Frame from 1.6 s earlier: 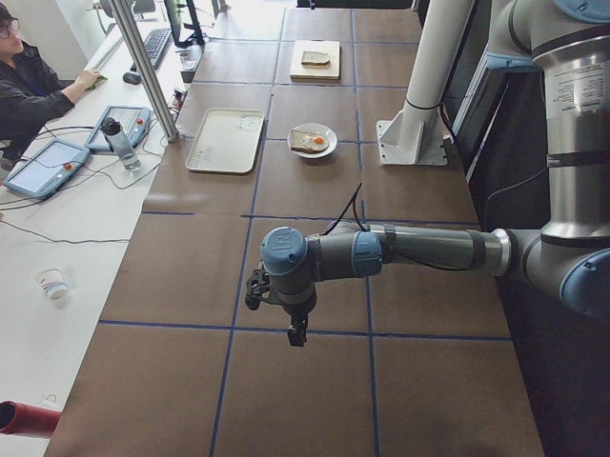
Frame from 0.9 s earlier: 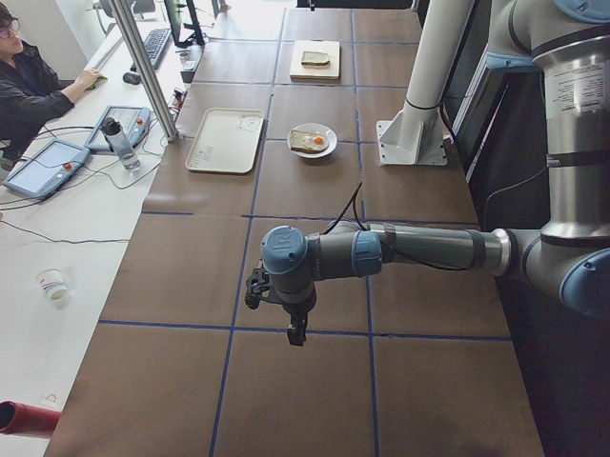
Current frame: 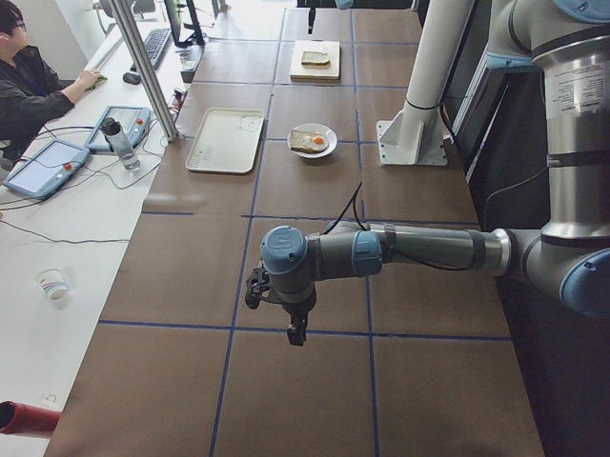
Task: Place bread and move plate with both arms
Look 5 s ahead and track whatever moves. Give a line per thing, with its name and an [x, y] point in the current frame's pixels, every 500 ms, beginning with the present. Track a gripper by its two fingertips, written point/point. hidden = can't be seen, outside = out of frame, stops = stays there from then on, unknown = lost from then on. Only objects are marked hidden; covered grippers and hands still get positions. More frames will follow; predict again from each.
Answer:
plain bread slice: [315, 58] [315, 58] [315, 58] [315, 58] [316, 58] [316, 59] [316, 60] [311, 64] [306, 67] [303, 80] [304, 108]
robot's right gripper: [313, 32]/[313, 27] [315, 43]/[317, 38] [319, 52]/[320, 47] [321, 54]/[322, 50] [322, 56]/[323, 51] [322, 55]/[322, 54] [323, 55]/[323, 54] [324, 54]/[324, 54] [317, 55]/[317, 55] [305, 69]/[305, 69] [309, 104]/[309, 104]

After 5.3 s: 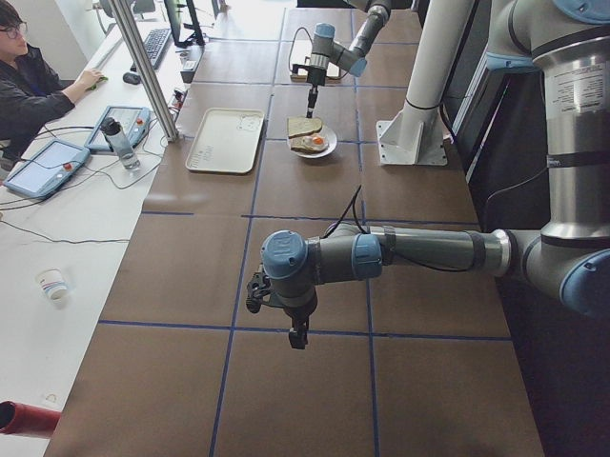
robot's left gripper: [304, 341]/[310, 307] [304, 341]/[310, 306] [303, 340]/[310, 305] [303, 339]/[309, 304] [302, 337]/[309, 303] [293, 332]/[302, 298] [279, 327]/[292, 295] [267, 316]/[281, 284] [264, 296]/[280, 266] [275, 259]/[287, 231] [293, 222]/[299, 196]
robot's right gripper: [311, 118]/[311, 118] [312, 125]/[312, 125] [313, 127]/[313, 127] [305, 121]/[306, 118] [282, 89]/[282, 82] [278, 49]/[274, 39] [293, 17]/[287, 9] [318, 4]/outside stops

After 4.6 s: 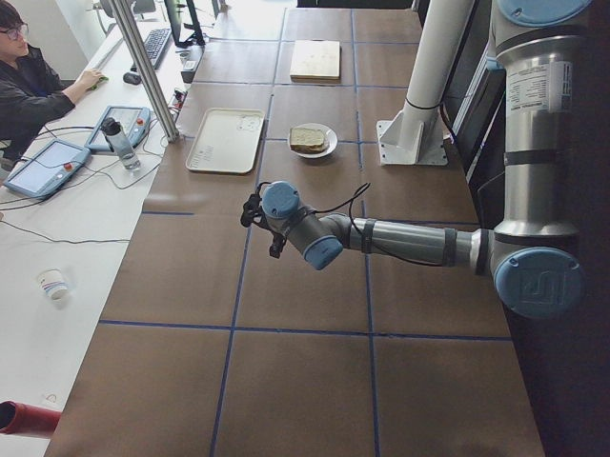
plain bread slice: [307, 138] [307, 138] [307, 138] [307, 138] [307, 138] [307, 137] [307, 136] [307, 134] [307, 130] [289, 129] [262, 130]
round white plate: [313, 141] [313, 141] [313, 141] [313, 141] [313, 141] [313, 140] [313, 139] [313, 138] [313, 134] [295, 134] [268, 134]
bread slice with fried egg: [309, 142] [309, 142] [309, 142] [309, 142] [309, 142] [309, 141] [309, 140] [309, 138] [309, 135] [291, 134] [264, 135]
robot's left gripper: [279, 250]/[290, 223] [296, 216]/[301, 191] [305, 187]/[307, 163] [315, 164]/[314, 141] [317, 159]/[316, 140] [316, 159]/[315, 146] [315, 159]/[314, 147] [314, 152]/[314, 150] [315, 146]/[315, 144] [311, 134]/[310, 133] [281, 133]/[281, 132]

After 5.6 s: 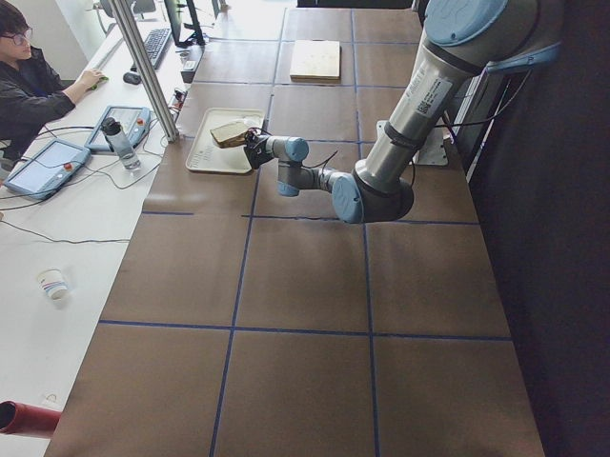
robot's left gripper: [246, 145]/[246, 144] [241, 145]/[241, 143] [247, 143]/[242, 130] [262, 142]/[256, 121] [269, 152]/[270, 131] [274, 173]/[282, 155] [269, 232]/[282, 210] [276, 302]/[286, 271] [289, 334]/[295, 299] [305, 347]/[308, 311] [305, 346]/[309, 311]

